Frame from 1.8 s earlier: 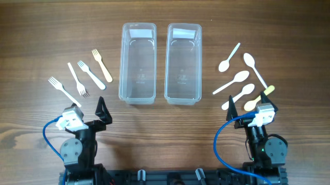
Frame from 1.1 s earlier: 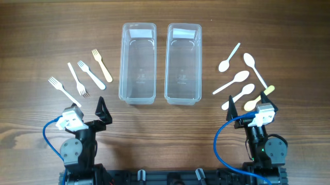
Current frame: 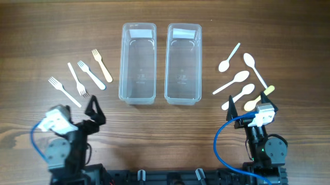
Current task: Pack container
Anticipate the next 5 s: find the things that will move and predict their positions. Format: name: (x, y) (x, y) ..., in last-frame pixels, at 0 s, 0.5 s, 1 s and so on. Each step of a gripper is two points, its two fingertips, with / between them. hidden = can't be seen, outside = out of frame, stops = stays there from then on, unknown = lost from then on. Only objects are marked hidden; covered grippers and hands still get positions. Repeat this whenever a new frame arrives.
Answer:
white plastic fork: (63, 91) (63, 91) (63, 91) (63, 91) (64, 92) (52, 77) (80, 29) (135, 66) (130, 65) stops
robot's left gripper: (71, 106)/(95, 96) (49, 63)/(78, 51) (48, 75)/(72, 60) (57, 94)/(67, 83) (61, 97)/(68, 90) (61, 92)/(61, 91) (108, 35)/(108, 35) (127, 43)/(140, 44) (64, 62)/(79, 55) (67, 79)/(76, 73) (78, 85)/(80, 84)

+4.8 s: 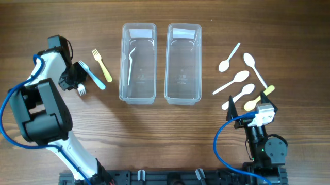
white plastic fork: (77, 81) (76, 82) (105, 35) (120, 44) (136, 54) (148, 62) stops
light blue plastic fork: (91, 75) (91, 75) (91, 75) (91, 75) (91, 75) (91, 75) (92, 77) (112, 65) (135, 52) (137, 59) (140, 67)
robot's left gripper: (76, 86)/(82, 82) (78, 85)/(78, 85) (110, 37)/(110, 37) (123, 50)/(137, 47) (83, 61)/(95, 54) (85, 76)/(94, 70) (91, 74)/(91, 74) (76, 31)/(77, 31) (132, 48)/(139, 48) (91, 46)/(105, 41) (99, 67)/(110, 63)

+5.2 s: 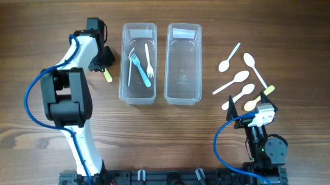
yellow plastic fork: (102, 65) (88, 49) (127, 49) (140, 72) stops
robot's left gripper: (102, 67)/(106, 65) (91, 48)/(91, 48) (123, 48)/(133, 49) (82, 42)/(106, 36) (50, 51)/(70, 36) stops
robot's right gripper: (231, 96)/(260, 92) (231, 96)/(259, 92) (231, 96)/(260, 92) (231, 96)/(260, 92) (231, 96)/(260, 92) (231, 96)/(259, 92) (232, 95)/(261, 90) (266, 43)/(296, 52) (236, 22)/(257, 33) (233, 39)/(248, 56) (230, 69)/(235, 78)

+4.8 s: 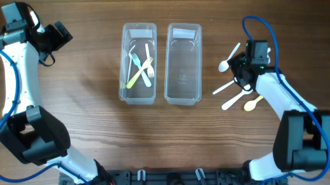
white spoon with thin handle: (233, 82) (233, 82) (233, 82) (231, 79) (235, 51) (200, 60) (179, 65) stops
white spoon with wide handle: (239, 96) (239, 96) (239, 96) (239, 96) (239, 96) (239, 96) (239, 96) (239, 96) (239, 96) (238, 93) (204, 33)
robot's right gripper: (232, 61)/(237, 70) (229, 69)/(234, 80) (229, 78)/(233, 88) (229, 80)/(229, 80) (230, 47)/(230, 48) (180, 47)/(190, 50) (239, 57)/(252, 64) (239, 88)/(247, 96) (237, 94)/(244, 101) (237, 92)/(238, 92) (201, 28)/(202, 28)

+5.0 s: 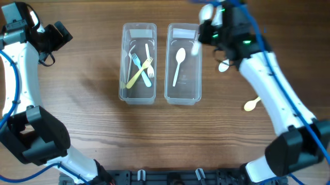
white spoon with wide handle: (202, 29) (197, 45) (192, 61) stops
yellow plastic spoon: (259, 99) (259, 99) (259, 99) (259, 99) (261, 101) (253, 94) (232, 76) (211, 58) (180, 63) (172, 69) (173, 70)
robot's right gripper: (196, 30)/(197, 31) (208, 46)/(219, 49) (268, 79)/(277, 90) (265, 95)/(270, 106) (262, 94)/(267, 103) (261, 96)/(261, 98) (267, 50)/(268, 51) (203, 46)/(204, 47) (194, 41)/(204, 43) (233, 43)/(243, 46) (251, 55)/(265, 50)

